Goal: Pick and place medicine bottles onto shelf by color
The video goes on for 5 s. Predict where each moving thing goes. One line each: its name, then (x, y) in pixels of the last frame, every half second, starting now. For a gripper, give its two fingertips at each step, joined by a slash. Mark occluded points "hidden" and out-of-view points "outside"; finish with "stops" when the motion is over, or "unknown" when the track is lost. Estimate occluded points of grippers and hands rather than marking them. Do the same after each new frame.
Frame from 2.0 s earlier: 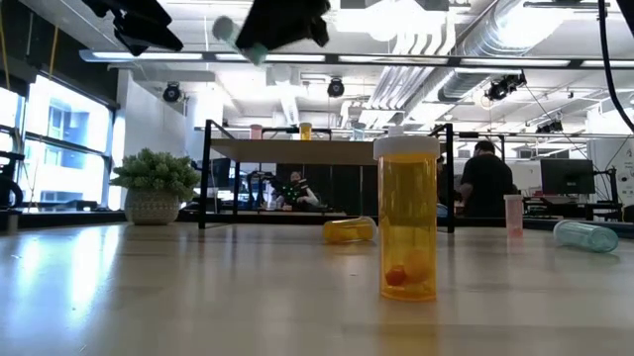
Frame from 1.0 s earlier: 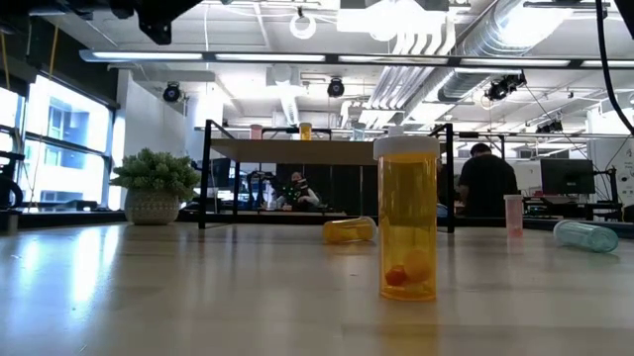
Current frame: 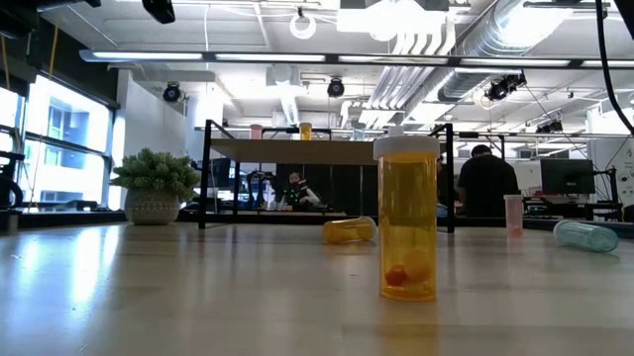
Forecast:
teal pill bottle with white cap: hidden hidden hidden hidden hidden hidden (216, 2) (218, 28) (240, 50) (265, 68) (278, 68)
robot's left gripper: outside outside outside outside outside outside outside (222, 25)/(222, 19) (243, 70)/(245, 65) (269, 73)/(270, 69) (293, 65)/(296, 60)
robot's right gripper: outside outside outside outside outside outside outside/(231, 14) (273, 68)/(282, 72) (287, 31)/(289, 41) stops

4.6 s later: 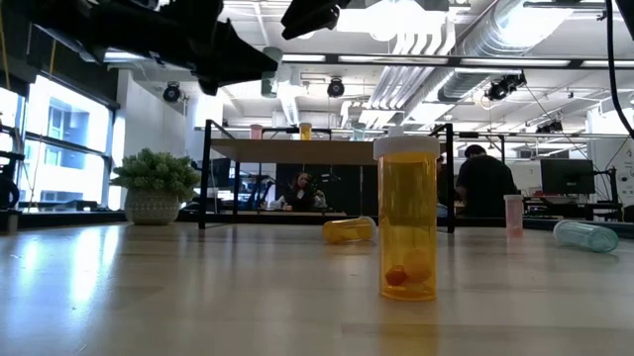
teal pill bottle with white cap: (270, 72) (280, 67) (289, 62) (292, 60) (293, 59) (293, 59) (293, 59) (315, 65) (337, 70) (355, 79) (359, 101)
robot's left gripper: (275, 73)/(276, 69) (295, 62)/(298, 57) (295, 63)/(298, 58) (296, 60)/(298, 55) (297, 57)/(299, 52) (296, 57)/(299, 53) (294, 61)/(299, 53) (291, 67)/(298, 57) (290, 68)/(298, 59) stops
robot's right gripper: (285, 26)/(286, 38) (288, 29)/(289, 42) (288, 35)/(291, 45) (291, 37)/(293, 46) (291, 36)/(293, 45) (292, 38)/(293, 44) (292, 38)/(293, 44) (302, 34)/(303, 39) (337, 9)/(339, 13) (356, 81)/(360, 83) (362, 110)/(365, 112)

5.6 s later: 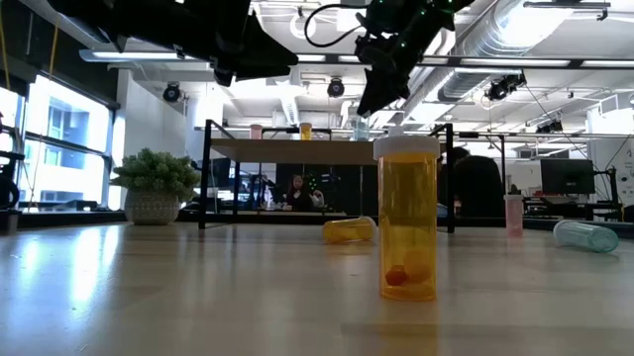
robot's left gripper: (290, 71)/(297, 63) (290, 71)/(297, 63) (290, 71)/(297, 63) (290, 71)/(297, 62) (290, 71)/(297, 63) (290, 71)/(297, 63) (290, 71)/(297, 63) (288, 71)/(295, 64) (277, 73)/(281, 66) (261, 77)/(260, 68) (257, 73)/(254, 63)
robot's right gripper: (360, 114)/(363, 117) (358, 115)/(361, 118) (358, 120)/(361, 121) (359, 120)/(363, 123) (360, 122)/(365, 125) (356, 119)/(361, 122) (350, 114)/(355, 117) (353, 91)/(357, 95) (368, 65)/(369, 72) (392, 47)/(390, 57) (430, 117)/(426, 124)

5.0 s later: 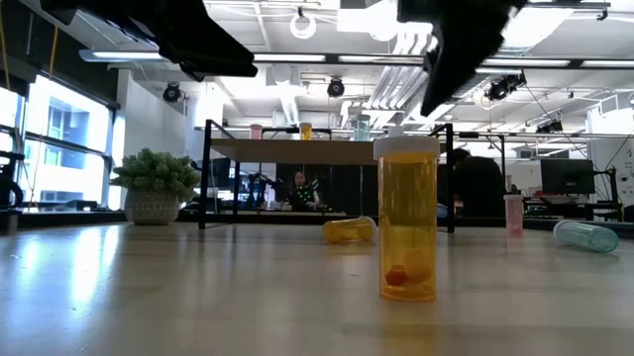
orange pill bottle with white cap: (407, 218) (407, 218) (407, 218) (407, 218) (407, 218) (407, 218) (407, 218) (386, 205) (363, 191) (340, 177) (299, 145)
robot's left gripper: (257, 73)/(254, 63) (256, 75)/(253, 64) (256, 76)/(254, 63) (252, 70)/(245, 48) (248, 64)/(239, 41) (248, 64)/(239, 40) (248, 64)/(239, 40) (248, 64)/(239, 40) (248, 64)/(239, 40) (251, 60)/(242, 39) (251, 30)/(239, 7)
robot's right gripper: (427, 111)/(423, 119) (458, 150)/(450, 162) (476, 135)/(461, 157) (503, 109)/(458, 140) (487, 178)/(435, 194) (446, 223)/(402, 229) (424, 242)/(384, 244) (413, 229)/(381, 235) (406, 229)/(387, 233) (337, 182)/(333, 193) (290, 138)/(293, 152)

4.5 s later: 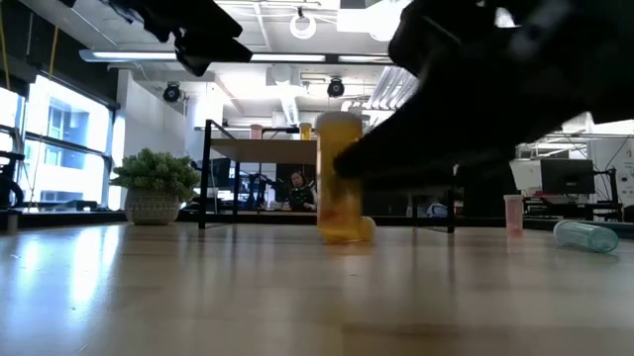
orange pill bottle with white cap: (339, 176) (297, 143) (264, 133) (261, 127) (257, 121) (254, 116) (255, 117) (257, 118) (258, 120) (257, 122) (257, 128)
robot's left gripper: (251, 58)/(242, 38) (250, 31)/(238, 7) (245, 70)/(231, 49) (243, 106)/(227, 85) (265, 97)/(251, 76) (266, 106)/(252, 86) (268, 119)/(253, 99) (267, 118)/(254, 99) (265, 114)/(256, 103) (265, 114)/(257, 103) (264, 124)/(256, 116)
robot's right gripper: (332, 177)/(329, 188) (289, 137)/(291, 150) (251, 117)/(256, 127) (253, 120)/(259, 130) (254, 122)/(260, 132) (249, 116)/(256, 126) (251, 119)/(258, 129) (251, 119)/(258, 129) (252, 120)/(258, 130) (251, 118)/(260, 133) (274, 98)/(285, 115)

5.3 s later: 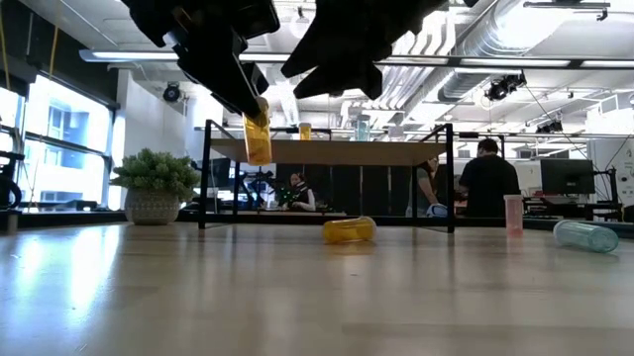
orange pill bottle with white cap: (257, 131) (272, 109) (283, 85) (287, 68) (299, 104) (305, 119) (306, 125) stops
robot's left gripper: (264, 124)/(257, 117) (276, 106)/(272, 103) (283, 85)/(283, 82) (286, 62)/(289, 60) (299, 97)/(301, 95) (307, 111)/(308, 109) (303, 115)/(305, 112) (306, 125)/(308, 122) stops
robot's right gripper: (284, 79)/(294, 97) (322, 68)/(330, 84) (356, 2)/(363, 19) outside/(377, 16) (379, 12)/(386, 28) (383, 17)/(390, 33) stops

